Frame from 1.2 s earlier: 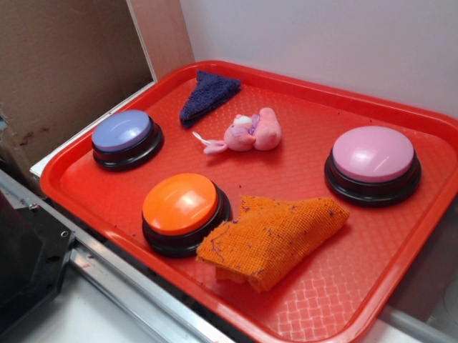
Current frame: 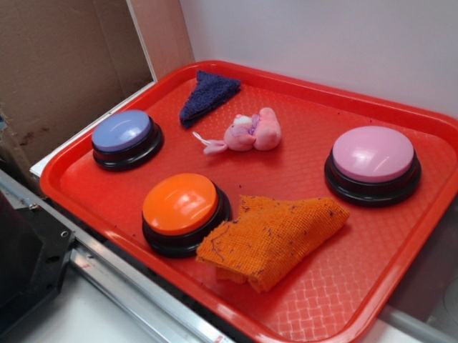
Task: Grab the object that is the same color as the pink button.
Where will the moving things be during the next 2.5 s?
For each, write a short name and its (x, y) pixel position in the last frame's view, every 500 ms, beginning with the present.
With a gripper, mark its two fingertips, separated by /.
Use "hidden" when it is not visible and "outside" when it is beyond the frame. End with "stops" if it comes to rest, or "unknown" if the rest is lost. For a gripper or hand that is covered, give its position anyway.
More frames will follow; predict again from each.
pink plush bunny: (250, 134) (250, 134) (250, 134) (241, 132) (232, 130) (222, 128)
robot's right gripper: outside (229, 13)/(241, 43) (217, 67)/(228, 96) (227, 106)/(238, 136) (244, 132)/(255, 162) (240, 140)/(248, 159)

